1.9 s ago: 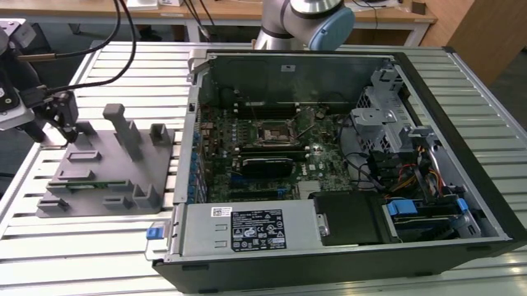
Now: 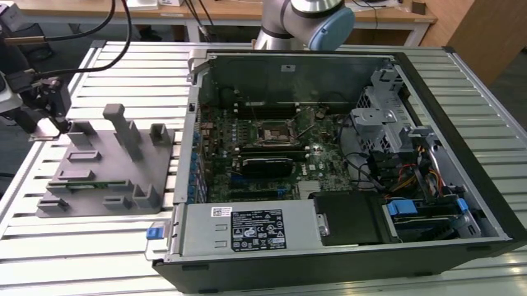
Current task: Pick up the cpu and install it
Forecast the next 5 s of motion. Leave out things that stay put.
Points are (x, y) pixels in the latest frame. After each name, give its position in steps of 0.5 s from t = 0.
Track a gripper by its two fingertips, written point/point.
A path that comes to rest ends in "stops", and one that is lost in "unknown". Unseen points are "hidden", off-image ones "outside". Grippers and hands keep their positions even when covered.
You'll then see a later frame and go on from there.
square silver CPU: (47, 130) (44, 127) (41, 124) (37, 119) (34, 114) (28, 108) (23, 102) (18, 95) (12, 89) (7, 82) (2, 75)
gripper: (71, 145)/(44, 146) (69, 142)/(42, 144) (67, 140)/(39, 141) (63, 136)/(36, 137) (60, 131)/(31, 132) (56, 126)/(27, 127) (52, 121)/(22, 122) (48, 115)/(18, 116) (43, 109)/(12, 110) (38, 103)/(7, 104) (33, 96)/(1, 97)

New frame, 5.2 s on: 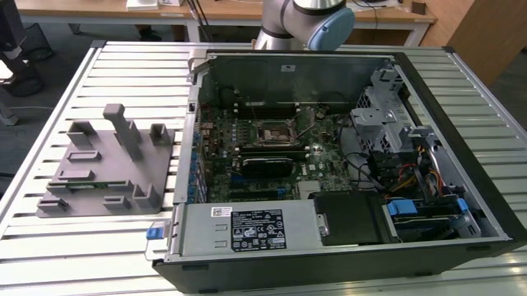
square silver CPU: (1, 72) (0, 71) (1, 71) (2, 71) (4, 71) (7, 71) (10, 71) (14, 71) (17, 71) (20, 71) (24, 71)
gripper: (31, 94)/outside (30, 92)/outside (31, 92)/outside (33, 92)/(0, 93) (37, 92)/(4, 93) (40, 92)/(7, 93) (43, 92)/(10, 93) (46, 92)/(13, 93) (49, 92)/(16, 93) (52, 92)/(19, 93) (56, 92)/(23, 92)

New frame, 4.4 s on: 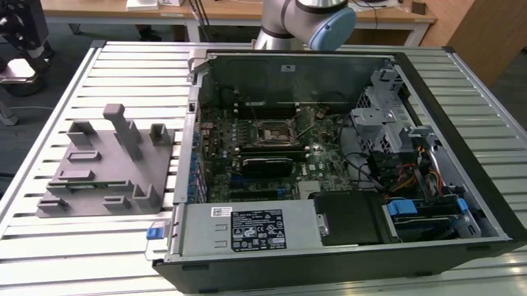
square silver CPU: (20, 71) (23, 71) (26, 71) (30, 71) (33, 71) (37, 71) (41, 71) (45, 71) (49, 71) (54, 71) (58, 71)
gripper: (51, 92)/(19, 93) (55, 92)/(22, 93) (58, 92)/(26, 92) (61, 91)/(29, 92) (64, 91)/(31, 92) (66, 91)/(34, 92) (71, 91)/(39, 92) (76, 91)/(43, 92) (79, 91)/(47, 92) (83, 91)/(51, 92) (87, 91)/(55, 91)

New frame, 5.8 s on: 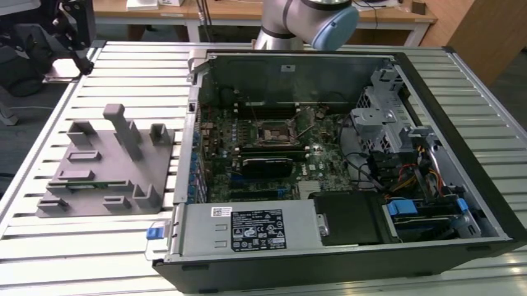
square silver CPU: (64, 71) (69, 71) (74, 71) (79, 70) (84, 70) (89, 70) (93, 70) (98, 70) (103, 69) (108, 69) (113, 69)
gripper: (93, 90)/(61, 91) (97, 90)/(65, 91) (102, 90)/(70, 91) (106, 90)/(75, 91) (110, 90)/(79, 90) (115, 89)/(83, 90) (119, 89)/(87, 90) (123, 89)/(92, 90) (127, 89)/(96, 90) (131, 88)/(100, 89) (135, 88)/(104, 89)

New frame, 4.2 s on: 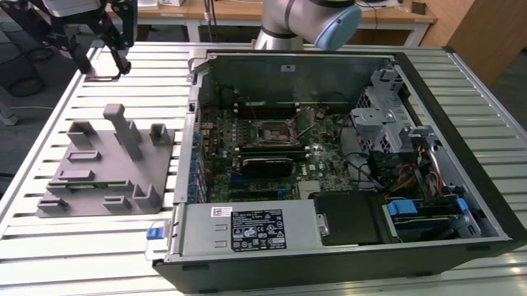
square silver CPU: (105, 69) (110, 69) (115, 69) (120, 69) (126, 69) (131, 69) (136, 69) (140, 69) (145, 69) (149, 69) (154, 69)
gripper: (129, 89)/(98, 89) (132, 88)/(101, 89) (138, 88)/(107, 89) (144, 88)/(114, 89) (149, 88)/(119, 89) (154, 88)/(124, 88) (159, 87)/(129, 88) (163, 87)/(133, 88) (167, 87)/(137, 88) (171, 87)/(141, 87) (176, 86)/(146, 87)

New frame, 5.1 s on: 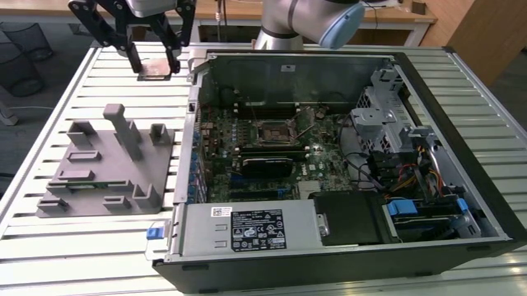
square silver CPU: (155, 69) (161, 69) (168, 68) (173, 68) (180, 68) (187, 67) (194, 65) (205, 63) (216, 62) (223, 62) (228, 62)
gripper: (177, 86)/(147, 87) (182, 86)/(152, 87) (188, 85)/(158, 86) (193, 85)/(163, 86) (198, 84)/(169, 85) (204, 84)/(175, 85) (211, 82)/(182, 83) (223, 79)/(194, 79) (232, 77)/(204, 78) (240, 77)/(212, 78) (245, 77)/(217, 78)

